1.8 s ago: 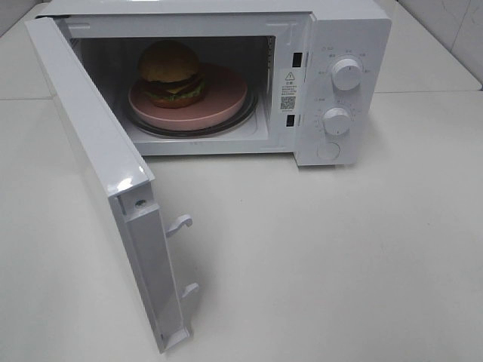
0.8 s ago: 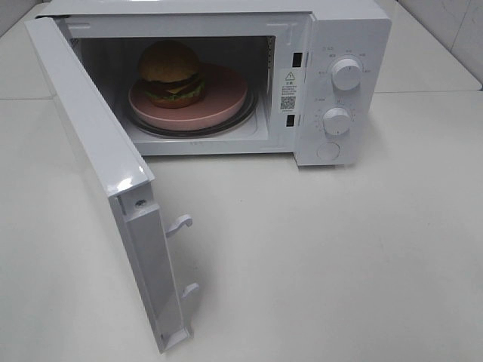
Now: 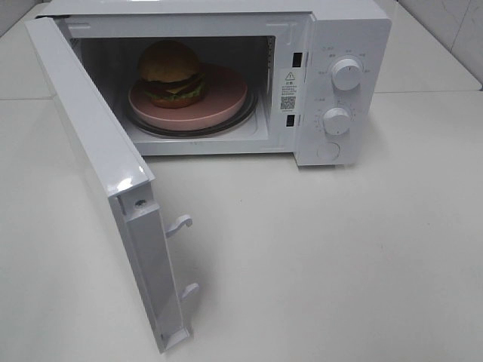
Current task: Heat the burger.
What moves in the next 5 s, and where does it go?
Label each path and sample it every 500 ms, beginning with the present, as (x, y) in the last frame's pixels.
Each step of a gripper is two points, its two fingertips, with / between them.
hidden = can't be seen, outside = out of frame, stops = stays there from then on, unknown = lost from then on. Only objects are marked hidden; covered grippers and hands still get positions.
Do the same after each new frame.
white microwave door: (106, 170) (106, 170) (106, 170) (106, 170) (106, 170) (106, 170) (106, 170) (107, 170) (133, 159) (153, 149) (171, 133)
left gripper: outside outside outside outside outside outside (31, 124)/(33, 128) (64, 135)/(66, 139) (77, 134)/(79, 138) (97, 124)/(100, 128) (104, 108)/(106, 112)

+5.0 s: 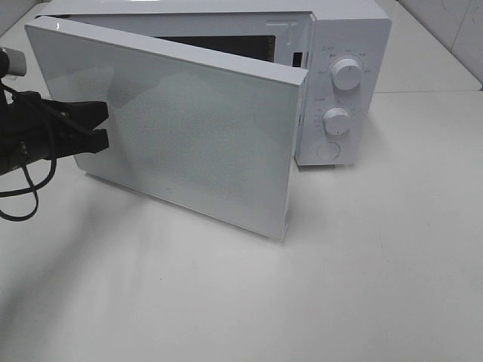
white microwave door: (171, 133) (177, 121) (180, 106) (180, 101) (180, 99) stops
left gripper: (104, 108)/(106, 112) (118, 98)/(120, 102) (133, 90)/(136, 94) (166, 88)/(169, 92) (193, 79)/(196, 83) (214, 66)/(217, 70) (217, 57)/(220, 61) (198, 85)/(202, 89) (178, 159)/(182, 163) (174, 202)/(177, 207) outside

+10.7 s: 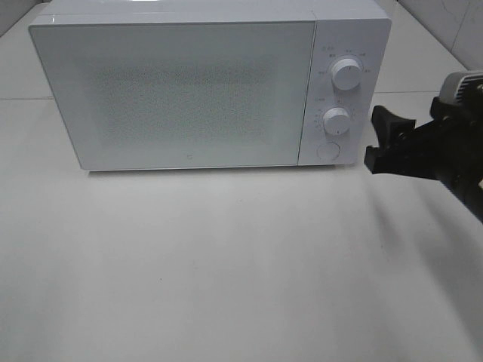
right gripper: (377, 112)/(436, 105) (354, 113)/(411, 108) (332, 115)/(387, 110) (314, 116)/(366, 113) (312, 117)/(364, 115) (310, 119)/(361, 117) (310, 121)/(358, 119) (314, 122)/(355, 121) (320, 121)/(352, 122) (322, 119)/(350, 124) (333, 110)/(338, 134)

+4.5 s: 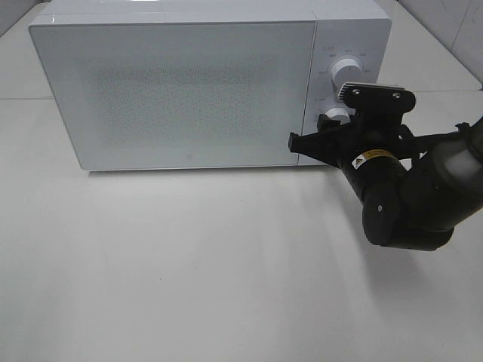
right gripper: (322, 119)/(350, 124) (333, 110)/(338, 134) (340, 109)/(328, 134) (342, 108)/(325, 134) (343, 108)/(322, 138) (350, 109)/(323, 150) (366, 108)/(339, 154) (379, 89)/(377, 138) (356, 119)/(365, 135) (372, 183)/(377, 177) outside

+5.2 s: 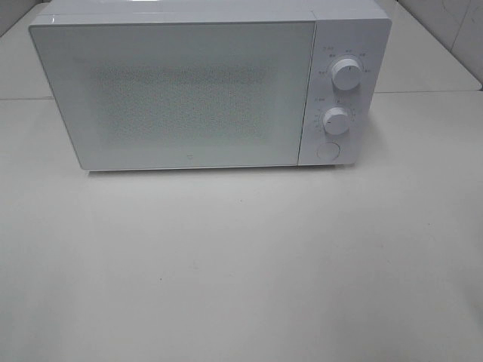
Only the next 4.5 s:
right gripper: outside outside outside outside outside outside outside outside (427, 139)/(457, 109) (390, 147)/(400, 147)

